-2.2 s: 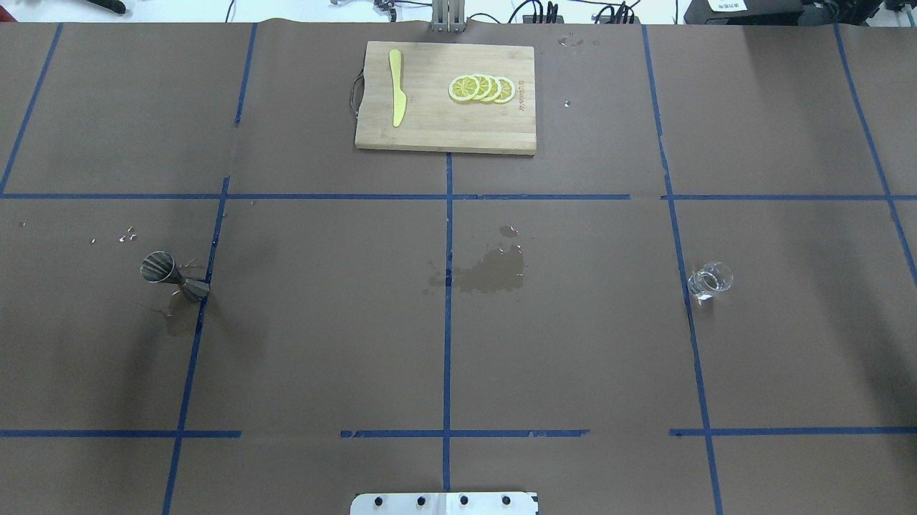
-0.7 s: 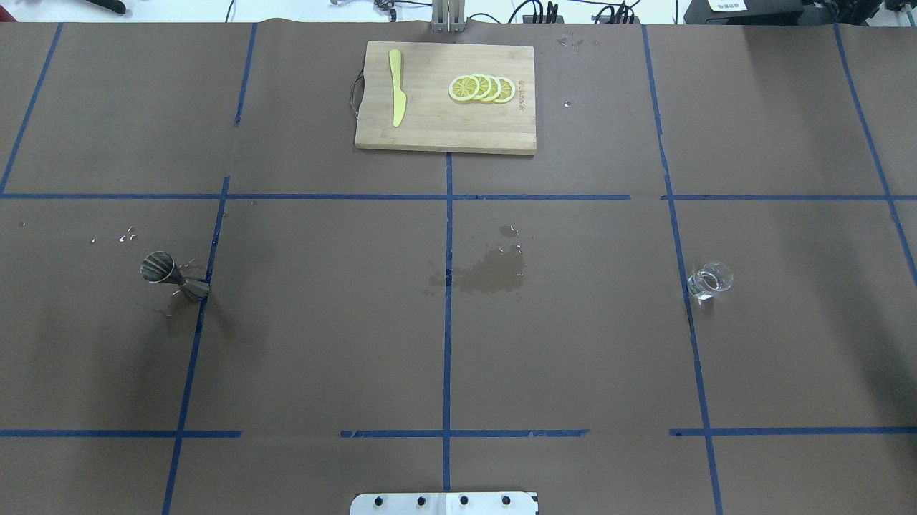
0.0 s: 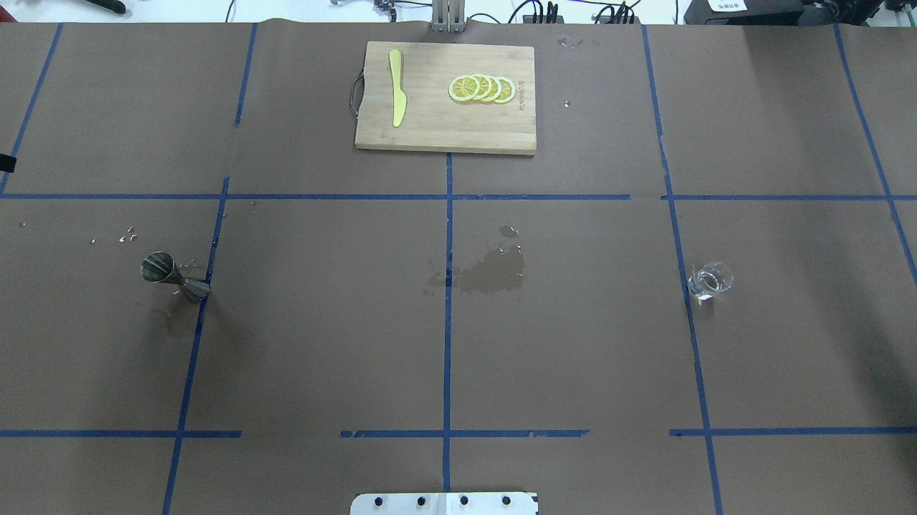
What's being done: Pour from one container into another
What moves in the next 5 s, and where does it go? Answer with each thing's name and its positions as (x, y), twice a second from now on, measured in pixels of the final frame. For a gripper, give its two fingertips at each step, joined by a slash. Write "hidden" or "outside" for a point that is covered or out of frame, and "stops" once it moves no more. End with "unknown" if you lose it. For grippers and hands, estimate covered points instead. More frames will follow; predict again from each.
robot's left gripper: outside/(2, 189) (31, 177)/(88, 187) (55, 196)/(115, 202) (90, 235)/(151, 238) (102, 275)/(162, 277) (105, 289)/(165, 290) (123, 291)/(181, 292) (141, 295)/(195, 296) (154, 294)/(197, 294) (160, 292)/(192, 293) (163, 291)/(190, 291)

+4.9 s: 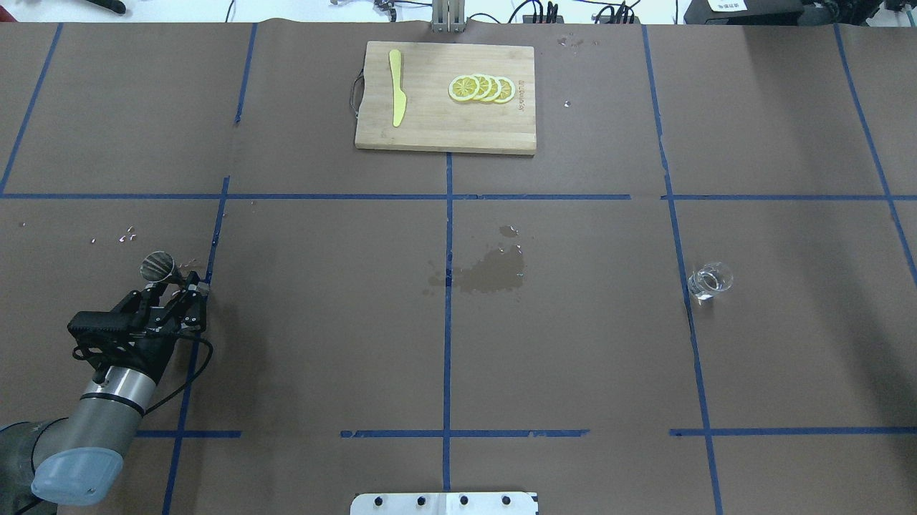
steel jigger: (173, 276) (173, 276) (173, 274) (178, 270) (218, 262) (245, 257) (247, 257) stops
robot's left gripper: (163, 291)/(190, 291) (167, 290)/(187, 290) (171, 289)/(184, 289) (175, 286)/(188, 286) (216, 277)/(229, 278) (245, 270)/(257, 272) (246, 268)/(258, 269) (248, 268)/(261, 269) stops
robot's right gripper: outside outside outside outside (903, 219)/outside (808, 251)/(848, 242) (767, 274)/(814, 267) (752, 270)/(804, 268) (718, 297)/(776, 292) (695, 307)/(751, 305) (680, 304)/(734, 303)

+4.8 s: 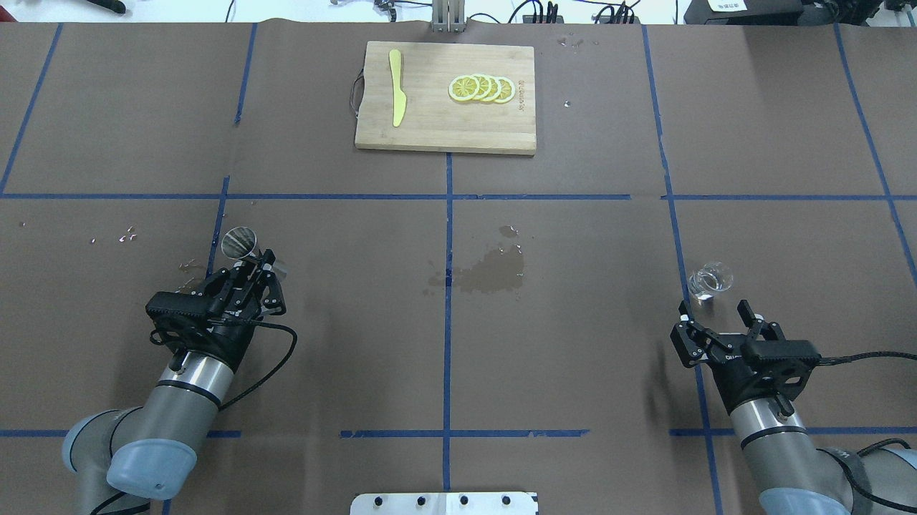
steel jigger: (252, 255) (253, 254) (254, 253) (254, 252) (254, 252) (254, 252) (254, 252) (277, 251) (316, 251) (354, 250) (389, 256)
small clear glass cup: (709, 282) (709, 282) (709, 282) (709, 282) (709, 282) (709, 280) (705, 272) (687, 260) (660, 244) (633, 228) (589, 220)
robot's left gripper: (253, 268)/(266, 269) (254, 267)/(267, 268) (254, 266)/(267, 267) (254, 266)/(267, 266) (254, 265)/(267, 266) (253, 266)/(266, 267) (253, 265)/(266, 266) (263, 265)/(275, 266) (313, 261)/(326, 263) (356, 263)/(369, 267) (385, 268)/(398, 272)
robot's right gripper: (684, 306)/(738, 304) (683, 294)/(736, 295) (672, 281)/(724, 283) (677, 281)/(728, 283) (681, 282)/(729, 284) (687, 279)/(721, 281) (686, 275)/(714, 275) (672, 259)/(701, 258) (636, 244)/(666, 241) (607, 233)/(639, 228) (567, 227)/(600, 220)

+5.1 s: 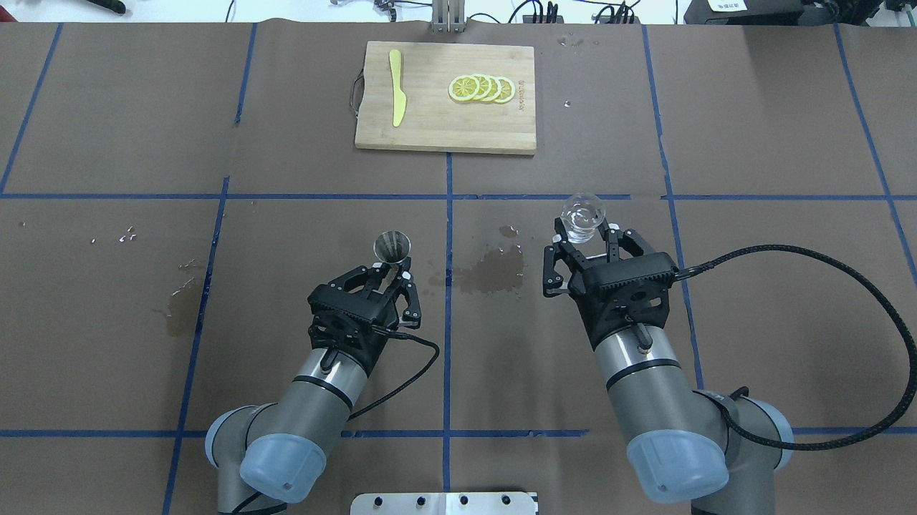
steel jigger: (396, 257) (431, 262) (442, 265) (449, 267) (454, 267) (463, 265) (463, 264) (465, 263) stops
small clear glass cup: (580, 219) (533, 219) (516, 211) (508, 202) (505, 202) (504, 205) (506, 209) (506, 214) stops
robot's left gripper: (393, 268)/(406, 273) (429, 273)/(441, 278) (439, 275)/(452, 279) (445, 276)/(458, 280) (452, 275)/(464, 279) (457, 272)/(470, 277) stops
robot's right gripper: (557, 228)/(590, 220) (509, 230)/(545, 221) (496, 223)/(531, 213) (493, 211)/(528, 199) (495, 212)/(529, 198) (495, 219)/(527, 203) (496, 222)/(528, 205) (498, 229)/(528, 210) (500, 231)/(527, 211) stops

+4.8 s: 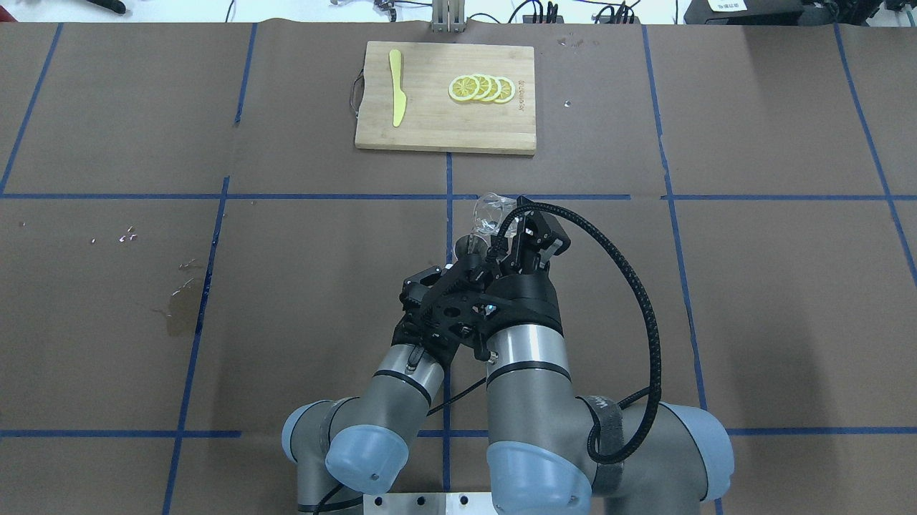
steel jigger: (470, 262) (470, 262) (470, 262) (470, 262) (470, 262) (470, 262) (467, 262) (462, 261) (423, 258) (343, 261) (257, 265)
small clear glass cup: (500, 217) (500, 216) (500, 216) (500, 216) (501, 215) (502, 214) (502, 212) (500, 205) (520, 197) (553, 196) (586, 195)
robot's left gripper: (462, 270)/(475, 275) (462, 270)/(475, 275) (462, 269)/(475, 275) (462, 269)/(475, 275) (463, 270)/(475, 275) (462, 270)/(474, 275) (460, 270)/(472, 275) (458, 269)/(470, 275) (419, 267)/(431, 272) (327, 274)/(339, 278) (209, 268)/(222, 270)
robot's right gripper: (499, 232)/(521, 209) (500, 231)/(520, 207) (502, 231)/(519, 205) (504, 230)/(518, 203) (506, 229)/(518, 202) (506, 229)/(518, 202) (503, 227)/(519, 200) (493, 219)/(521, 197) (501, 209)/(537, 198) (552, 210)/(588, 204) (590, 208)/(624, 202)

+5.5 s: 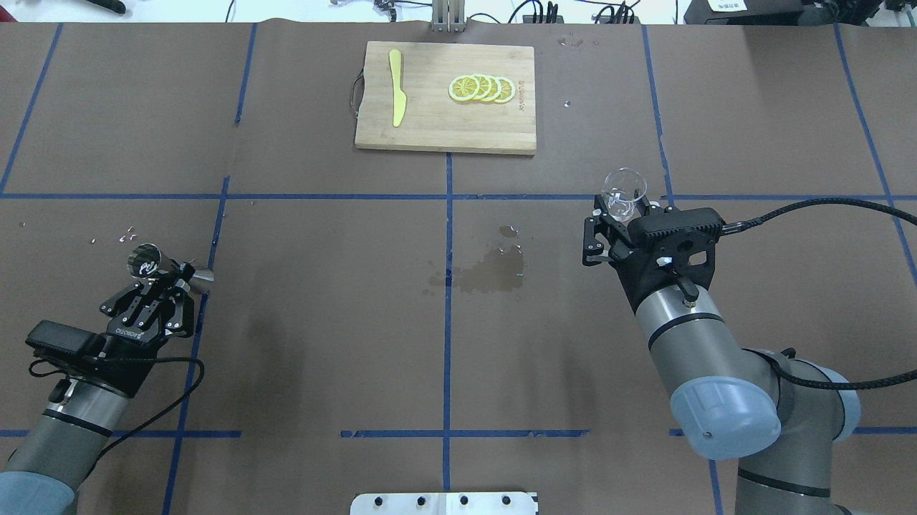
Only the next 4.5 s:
steel jigger: (166, 269) (161, 284) (155, 289) (151, 291) (153, 295) (153, 298) (148, 299) stops
robot's left gripper: (173, 283)/(184, 285) (165, 299)/(177, 301) (158, 301)/(170, 304) (154, 304)/(166, 306) (157, 308)/(169, 310) (160, 311)/(172, 314) (142, 313)/(157, 316) (127, 314)/(176, 326) (129, 318)/(180, 332) (121, 328)/(170, 346)

